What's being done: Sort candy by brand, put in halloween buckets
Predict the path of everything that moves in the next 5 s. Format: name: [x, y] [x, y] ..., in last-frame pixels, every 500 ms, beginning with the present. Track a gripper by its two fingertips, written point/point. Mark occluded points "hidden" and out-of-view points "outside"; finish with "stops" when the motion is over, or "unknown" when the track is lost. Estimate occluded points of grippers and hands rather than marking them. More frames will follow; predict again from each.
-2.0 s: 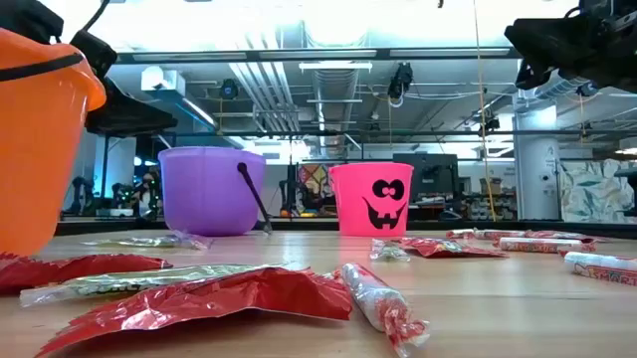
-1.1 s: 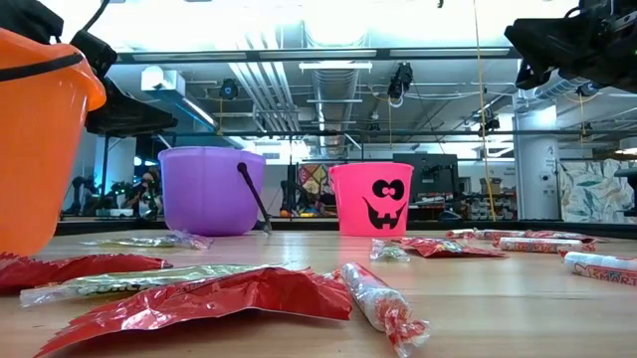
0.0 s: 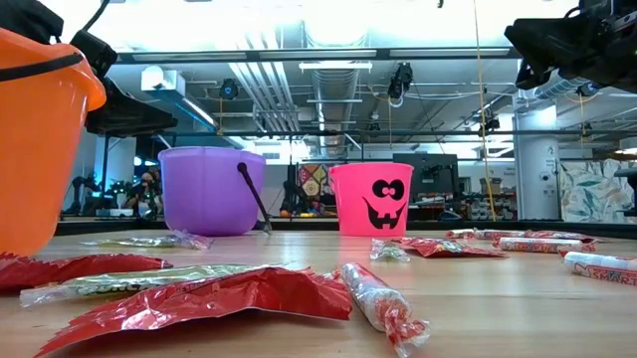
gold wrapped candy: [389, 251] [389, 251] [389, 251] [389, 251] [389, 251] [389, 251] [389, 251] [389, 251] [389, 251] [386, 250] [353, 209]
red candy packet: [447, 248] [447, 248] [447, 248] [447, 248] [447, 248] [447, 248] [447, 248] [447, 248] [447, 248] [458, 248] [473, 249]
robot's left gripper: [176, 124]/[172, 121] [176, 124]/[172, 121] [176, 124]/[172, 121] [179, 87]/[175, 67] [179, 65]/[172, 42] [201, 69]/[198, 52] [212, 68]/[211, 62] [213, 49]/[212, 44] [222, 37]/[220, 27] [226, 43]/[224, 33] [228, 38]/[226, 27]
robot's right gripper: [507, 46]/[501, 50] [507, 46]/[501, 50] [507, 46]/[501, 50] [491, 54]/[488, 62] [476, 42]/[474, 50] [432, 66]/[430, 73] [413, 101]/[407, 106] [379, 180]/[366, 181] [408, 267]/[380, 259] [399, 292]/[390, 289] [350, 214]/[349, 214]

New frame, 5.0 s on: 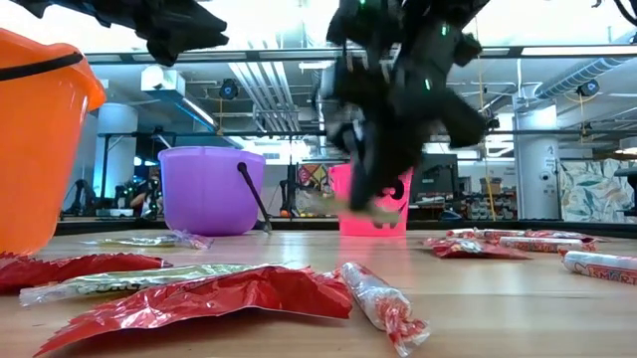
red candy packet: [473, 249] [473, 249] [473, 249] [473, 249] [473, 249] [472, 248] [471, 247] [459, 243] [422, 223] [380, 106] [339, 21]
robot's left gripper: [228, 38]/[226, 27] [220, 2]/outside [223, 13]/[222, 1] [224, 14]/[222, 2] [228, 21]/[227, 10] [237, 25]/[236, 14] [238, 23]/[237, 11] [239, 18]/[239, 4] outside [275, 5]/outside [299, 10]/outside
robot's right gripper: [350, 214]/[349, 214] [297, 99]/[297, 99] [353, 133]/[354, 134] [358, 146]/[365, 149] [346, 111]/[350, 121] [477, 190]/[466, 192] [478, 272]/[464, 264] [462, 262]/[460, 262] [421, 233]/[421, 233] [378, 125]/[377, 125] [336, 19]/[336, 19]

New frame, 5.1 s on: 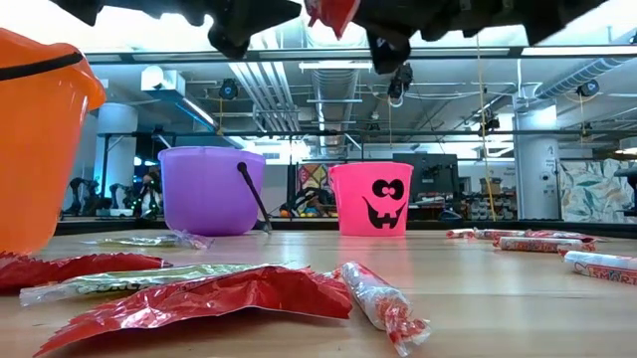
red candy packet: [330, 4] hidden hidden hidden [223, 13] [204, 71] [207, 118] hidden hidden hidden hidden
robot's left gripper: [301, 9]/outside outside outside outside [209, 32]/[209, 32] [189, 82]/[189, 82] [197, 126]/[197, 126] [200, 137]/[202, 141] [222, 77]/[224, 74] [215, 22]/[211, 13] [216, 24]/[212, 15]
robot's right gripper: [329, 16]/[329, 16] outside outside outside [332, 35]/[331, 57] [336, 62]/[336, 79] [342, 89]/[344, 103] [350, 107]/[353, 120] [450, 147]/[456, 154] [493, 216]/[500, 212] [487, 238]/[492, 235]

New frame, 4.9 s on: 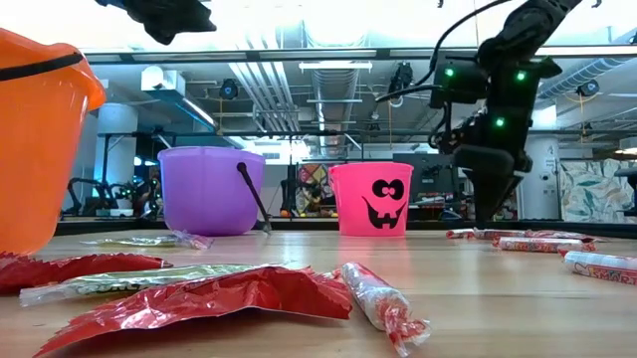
Smarties candy roll: [500, 235] [497, 234] [429, 166] [318, 59] [272, 38] [244, 26] [237, 26] [227, 24] hidden hidden hidden
Smarties candy roll: [467, 234] [466, 234] [459, 233] [452, 233] stops
robot's left gripper: [215, 25]/[211, 16] [219, 22]/[215, 14] [210, 47]/[205, 42] [206, 41]/[201, 32] [229, 36]/[224, 19] [253, 40]/[252, 25] [258, 49]/[258, 48] [195, 53]/[194, 51] outside outside outside
robot's right gripper: [481, 229]/[486, 226] [489, 251]/[491, 249] [402, 175]/[402, 176] [306, 49]/[306, 50] [252, 28]/[251, 29] [247, 16]/[246, 17] [243, 26]/[242, 29] [275, 94]/[276, 103] [335, 94]/[342, 100] [343, 105]/[352, 116] [351, 114]/[362, 124]

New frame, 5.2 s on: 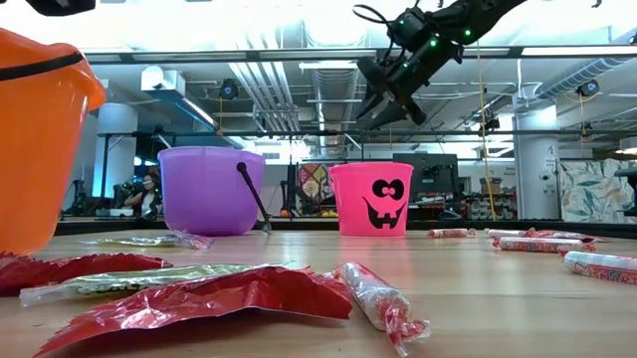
Smarties candy roll: [542, 245] [542, 245] [542, 245] [542, 245] [542, 245] [542, 245] [515, 204] [481, 153] [420, 88] [334, 17] [319, 2]
robot's left gripper: outside outside outside [159, 0]/outside outside outside outside outside outside outside [306, 3]/outside
robot's right gripper: [358, 119]/[369, 127] [362, 111]/[371, 115] [363, 111]/[373, 116] [369, 86]/[377, 102] [480, 111]/[481, 127] [528, 166]/[521, 179] [552, 227]/[542, 230] [538, 275]/[538, 275] [384, 73]/[384, 76] [311, 11]/[311, 13] outside

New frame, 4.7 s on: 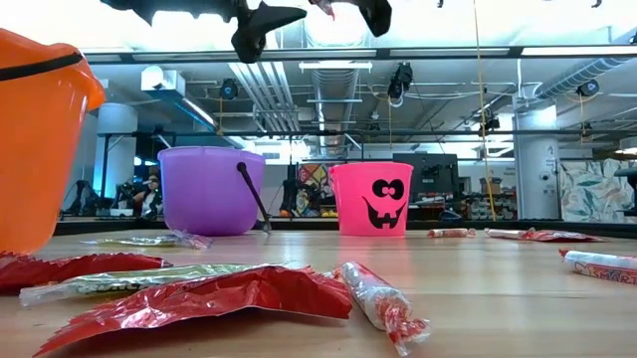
Smarties candy roll: [322, 3] [317, 1] [294, 2] [277, 2] hidden hidden hidden hidden hidden hidden hidden
gold wrapped candy: [159, 281] [159, 281] [159, 281] [159, 281] [159, 281] [159, 281] [159, 281] [159, 281] [150, 282] [142, 275] [208, 178]
red candy packet: [72, 271] [72, 271] [72, 271] [72, 271] [72, 271] [72, 271] [72, 271] [72, 271] [72, 270] [73, 263] [78, 257]
robot's left gripper: [305, 11]/outside outside outside outside outside outside [20, 27]/outside outside outside outside outside
robot's right gripper: [309, 1]/[310, 4] outside outside/[307, 9] [316, 7]/[322, 30] [330, 38]/[336, 57] [341, 57]/[347, 73] [351, 54]/[355, 76] [314, 114]/[303, 129] [259, 251]/[247, 249] [227, 318]/[225, 309] [255, 253]/[255, 253]

